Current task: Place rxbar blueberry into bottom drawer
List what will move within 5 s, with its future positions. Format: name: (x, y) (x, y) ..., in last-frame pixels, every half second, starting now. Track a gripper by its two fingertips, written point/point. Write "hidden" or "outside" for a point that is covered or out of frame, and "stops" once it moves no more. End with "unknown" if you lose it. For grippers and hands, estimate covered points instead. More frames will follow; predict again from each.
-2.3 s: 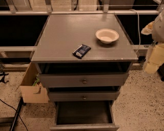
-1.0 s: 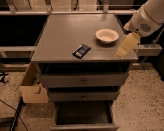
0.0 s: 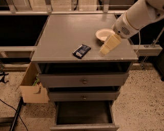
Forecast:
robot gripper with tan fingers: (101, 54)/(112, 28) (99, 55)/(110, 30) (92, 54)/(104, 32) (86, 54)/(99, 34) (81, 56)/(94, 37) (78, 58)/(91, 39) (76, 57)/(88, 40) (74, 57)/(87, 40) (73, 57)/(86, 41) (73, 57)/(86, 42) (73, 58)/(86, 42)

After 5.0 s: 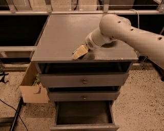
dark blue rxbar blueberry snack bar: (82, 51) (82, 51) (82, 51) (81, 51) (81, 51) (83, 51) (87, 51) (91, 52) (95, 54) (96, 64) (98, 74)
robot gripper with tan fingers: (73, 58)/(86, 42) (74, 58)/(86, 43) (74, 58)/(86, 44) (75, 57)/(86, 45) (76, 56)/(85, 44) (78, 56)/(87, 44) (82, 56)/(91, 43) (87, 57)/(96, 44) (91, 61)/(100, 46) (92, 71)/(101, 57) (94, 80)/(102, 67)

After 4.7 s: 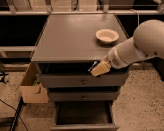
dark blue rxbar blueberry snack bar: (97, 68) (99, 77) (99, 82) (99, 85) (98, 89) (99, 91) (100, 95) (100, 100) (99, 106) (99, 107) (99, 108)
robot gripper with tan fingers: (93, 74)/(101, 60) (95, 83)/(103, 71) (95, 89)/(103, 76) (94, 92)/(102, 79) (94, 95)/(101, 83) (94, 97)/(101, 84) (95, 102)/(102, 89) (95, 107)/(101, 95) (96, 112)/(101, 101) (96, 113)/(101, 102) (96, 114)/(100, 103)

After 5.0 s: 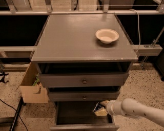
dark blue rxbar blueberry snack bar: (99, 108) (98, 111) (97, 114) (96, 114) (94, 113) (93, 112) (92, 112) stops
robot gripper with tan fingers: (96, 114)/(100, 103) (95, 117)/(100, 106) (93, 119)/(98, 110) (93, 119)/(97, 109) (91, 118)/(95, 108) (90, 118)/(94, 108) (89, 117)/(93, 108) stops

